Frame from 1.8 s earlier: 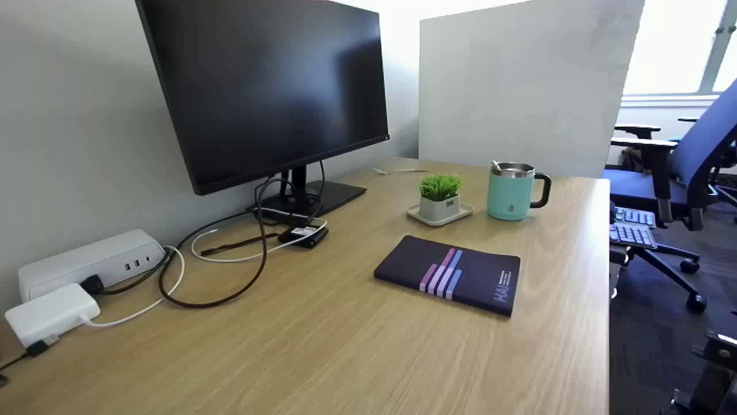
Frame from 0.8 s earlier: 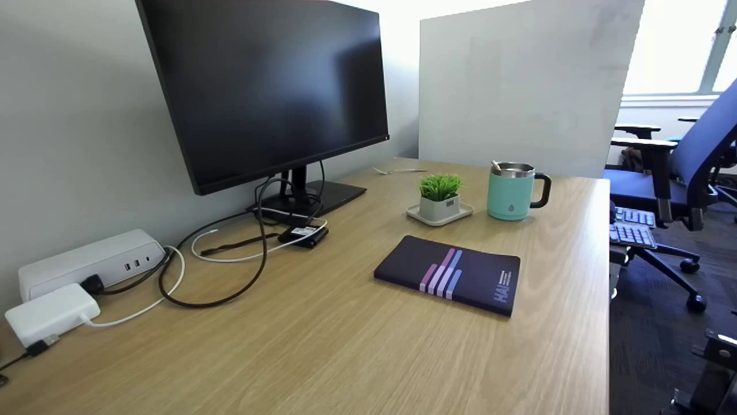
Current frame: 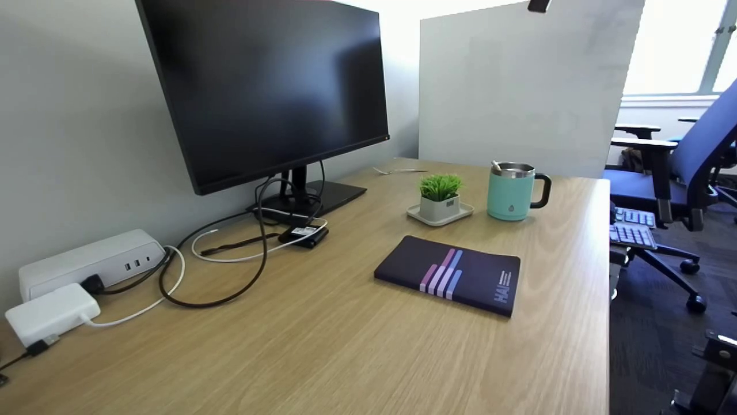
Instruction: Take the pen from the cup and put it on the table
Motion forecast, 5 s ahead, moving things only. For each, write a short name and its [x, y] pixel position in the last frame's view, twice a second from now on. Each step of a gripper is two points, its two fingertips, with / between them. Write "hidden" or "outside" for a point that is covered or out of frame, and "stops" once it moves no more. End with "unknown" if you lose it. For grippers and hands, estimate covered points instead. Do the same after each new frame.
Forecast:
gripper: [534, 8]/outside [538, 37]/[520, 21] [555, 60]/[535, 52] [566, 96]/[544, 93] [563, 102]/[539, 98] [553, 117]/[530, 113] [556, 118]/[521, 109] [553, 117]/[511, 105] [546, 125]/[505, 109] [541, 134]/[503, 117] [538, 149]/[502, 131]

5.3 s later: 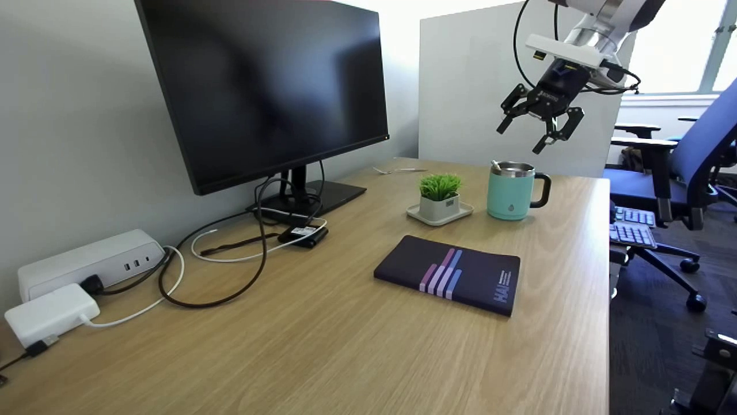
gripper: [536, 153]/[502, 135] [534, 153]/[502, 134] [534, 153]/[502, 134] [518, 137]/[490, 119] [489, 138]/[471, 126] [473, 133]/[462, 125] [476, 136]/[469, 129] [488, 133]/[481, 128] [502, 140]/[494, 136] [510, 150]/[504, 145] [509, 153]/[504, 149]

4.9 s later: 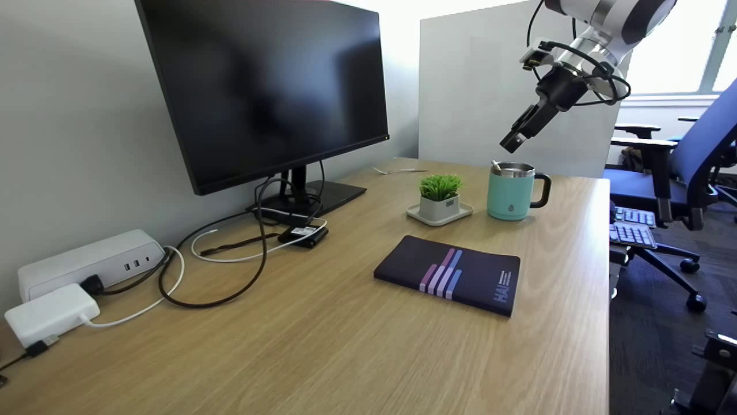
gripper: [511, 152]/[505, 148] [510, 154]/[505, 150] [513, 161]/[508, 157] [516, 166]/[511, 160] [516, 166]/[512, 161] [510, 164]/[507, 159] [508, 167]/[505, 163] [503, 172]/[500, 168] [499, 173]/[497, 170] [497, 171]/[496, 169] [496, 165]/[495, 163]

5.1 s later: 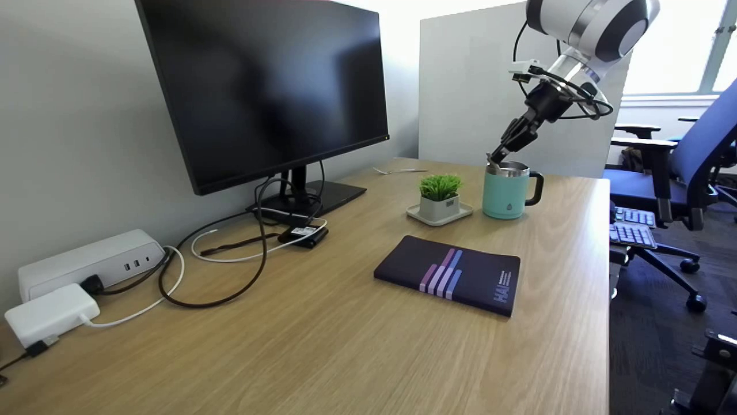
tan pen: [501, 176] [498, 159] [483, 140] [472, 129] [459, 131] [447, 136] [449, 145] [477, 166] [504, 189] [508, 205] [503, 218]
gripper: [496, 163]/[495, 162] [493, 146]/[492, 144] [479, 126]/[477, 124] [468, 117]/[466, 115] [457, 119]/[453, 116] [451, 127]/[445, 125] [457, 137]/[451, 135] [493, 160]/[487, 159] [523, 184]/[518, 184] [524, 202]/[518, 202] [518, 219]/[512, 219]

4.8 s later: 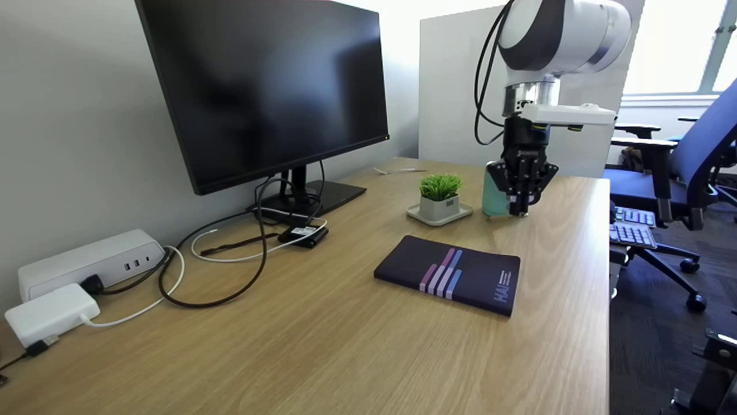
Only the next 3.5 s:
gripper: [521, 214]/[516, 214] [512, 222]/[507, 223] [507, 225]/[501, 226] [509, 221]/[487, 223] [502, 194]/[462, 197] [506, 169]/[467, 173] [518, 154]/[484, 162] [527, 147]/[494, 155]

